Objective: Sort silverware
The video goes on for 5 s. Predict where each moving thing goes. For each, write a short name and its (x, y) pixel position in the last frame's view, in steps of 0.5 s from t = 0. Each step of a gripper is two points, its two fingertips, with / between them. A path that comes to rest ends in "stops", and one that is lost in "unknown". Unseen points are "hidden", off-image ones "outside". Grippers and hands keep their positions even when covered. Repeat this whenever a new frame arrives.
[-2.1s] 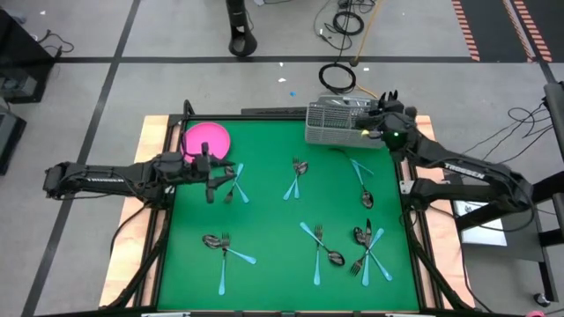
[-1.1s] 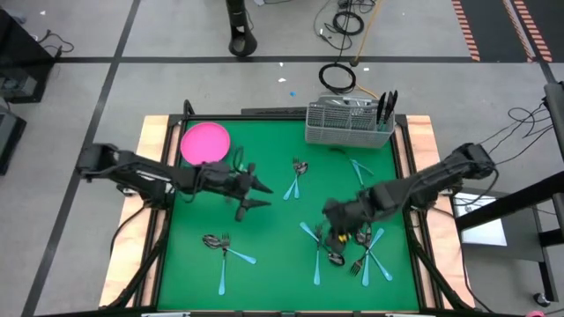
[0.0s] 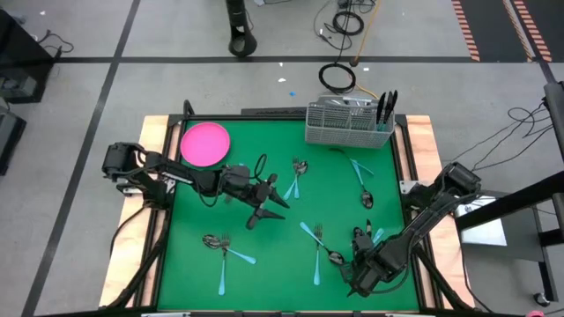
spoon with blue handle: (371, 252) (371, 251) (371, 251) (366, 245) (362, 239) stops
robot's right gripper: (359, 271)/(366, 269) (366, 265)/(372, 264) (365, 265)/(370, 264) (369, 263)/(369, 263) (371, 260)/(371, 260) (365, 258)/(371, 257) (365, 263)/(371, 261) (368, 263)/(371, 262) (369, 265)/(374, 264) (362, 264)/(367, 262) (368, 268)/(374, 267)

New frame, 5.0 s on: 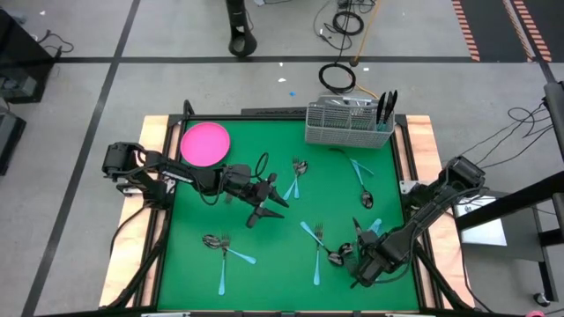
robot's right gripper: (368, 268)/(374, 267) (370, 273)/(375, 272) (374, 277)/(375, 277) (379, 271)/(380, 271) (370, 256)/(376, 254) (370, 256)/(376, 254) (370, 259)/(376, 256) (369, 257)/(375, 254) (366, 255)/(372, 252) (368, 255)/(370, 254) (372, 256)/(372, 256)

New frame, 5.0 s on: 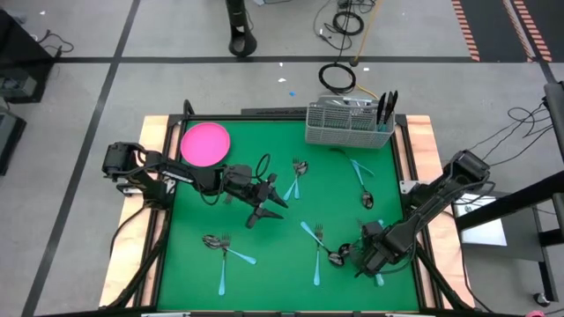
knife with blue handle: (370, 253) (379, 262) (368, 254) (350, 211) (359, 163) (378, 141) (394, 122) (392, 117) (387, 115) stops
fork with blue handle: (365, 245) hidden hidden (368, 232) stops
robot's right gripper: (372, 256)/(372, 256) (383, 270)/(383, 270) (370, 268)/(371, 268) (339, 201)/(339, 201) (362, 138)/(363, 138) (392, 115)/(392, 115) (396, 116)/(396, 116) (394, 113)/(394, 113) (387, 117)/(388, 117) (385, 117)/(390, 118) (382, 113)/(391, 114)

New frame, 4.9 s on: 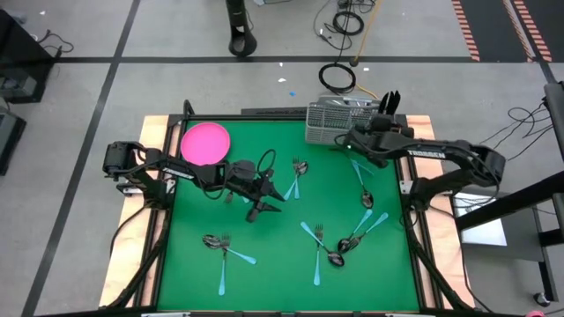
robot's left gripper: (283, 202)/(280, 211) (281, 197)/(279, 206) (251, 178)/(252, 188) (256, 181)/(257, 191) (245, 220)/(244, 230) (228, 240)/(226, 250) (255, 225)/(252, 236) (237, 238)/(234, 248) (217, 236)/(215, 247) (212, 223)/(210, 234) (213, 223)/(211, 234)
robot's right gripper: (383, 115)/(391, 116) (350, 118)/(358, 116) (310, 171)/(314, 164) (295, 199)/(297, 190) (287, 222)/(288, 214) (288, 239)/(289, 231) (303, 246)/(306, 238) (297, 254)/(299, 246) (245, 253)/(247, 244) (224, 251)/(227, 243) (228, 250)/(230, 244)

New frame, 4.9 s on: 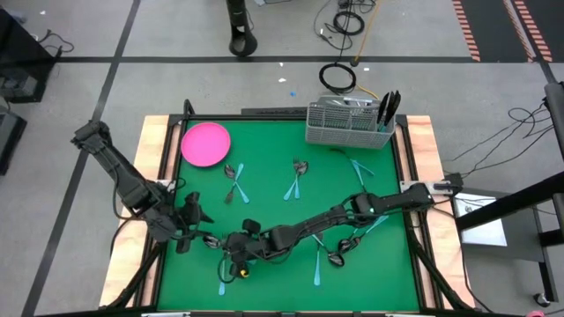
spoon with blue handle: (228, 249) (229, 249) (227, 250) (233, 240) (261, 216) (291, 186) (335, 141) (333, 134) (331, 126) (327, 114) (335, 101)
robot's left gripper: (214, 223)/(212, 233) (213, 225)/(211, 236) (213, 225)/(212, 235) (214, 223)/(212, 234) (204, 211)/(204, 221) (209, 217)/(209, 226) (210, 216)/(210, 225) (217, 196)/(221, 205) (225, 181)/(231, 189) (233, 189)/(237, 198) (232, 194)/(236, 203)
robot's right gripper: (227, 251)/(230, 244) (231, 252)/(233, 248) (235, 249)/(235, 249) (238, 238)/(238, 238) (265, 210)/(265, 210) (293, 192)/(293, 192) (344, 140)/(344, 140) (370, 126)/(370, 126) (370, 117)/(370, 117) (311, 132)/(311, 132) (344, 102)/(344, 102)

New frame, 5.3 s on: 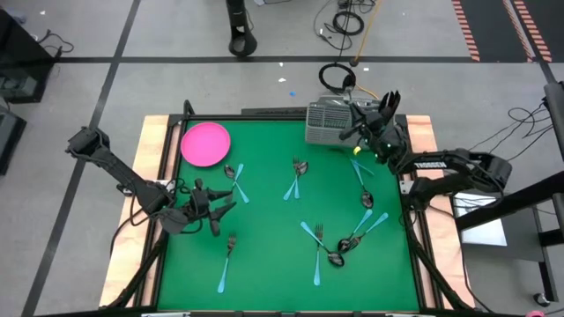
spoon with blue handle: (352, 100) (357, 101) (358, 108) (356, 116) stops
robot's left gripper: (232, 193)/(236, 202) (232, 192)/(236, 201) (233, 193)/(236, 203) (233, 193)/(236, 203) (233, 194)/(237, 204) (244, 192)/(246, 202) (250, 188)/(251, 198) (251, 194)/(250, 205) stops
robot's right gripper: (351, 104)/(351, 104) (356, 105)/(356, 105) (356, 107)/(357, 107) (353, 113)/(356, 113) (349, 115)/(354, 114) (317, 158)/(319, 155) (287, 165)/(289, 162) (288, 177)/(292, 176) (297, 178)/(300, 177) stops

